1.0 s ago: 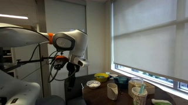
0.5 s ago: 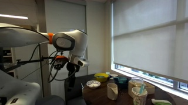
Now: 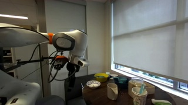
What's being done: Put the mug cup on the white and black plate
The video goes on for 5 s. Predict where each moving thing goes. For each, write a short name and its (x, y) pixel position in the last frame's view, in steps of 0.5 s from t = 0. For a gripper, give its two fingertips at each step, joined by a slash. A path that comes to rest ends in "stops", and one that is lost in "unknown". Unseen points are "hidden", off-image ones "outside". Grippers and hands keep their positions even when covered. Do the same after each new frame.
beige mug: (112, 92) (112, 92) (112, 92) (112, 92) (112, 92) (113, 92) (113, 91) (113, 85) (112, 70) (110, 69) (105, 66)
gripper: (69, 91)/(69, 83) (86, 87)/(86, 78) (105, 82)/(103, 76) (109, 87)/(107, 80) (109, 91)/(109, 84) (110, 92)/(111, 88) (113, 89)/(113, 88) (113, 86)/(113, 86) (111, 68)/(110, 67) (110, 69)/(110, 68) (104, 63)/(104, 62)

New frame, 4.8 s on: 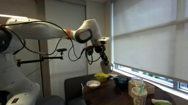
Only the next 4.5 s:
beige mug: (107, 67) (103, 65) (98, 67) (95, 73) (93, 76) (93, 77) (94, 78) (94, 79) stops
gripper: (107, 65)/(107, 65) (102, 61)/(102, 61) (101, 62)/(101, 62) (97, 70)/(97, 70) (96, 74)/(95, 73) (95, 74)/(95, 74) (95, 74)/(95, 74) (95, 75)/(95, 75) stops

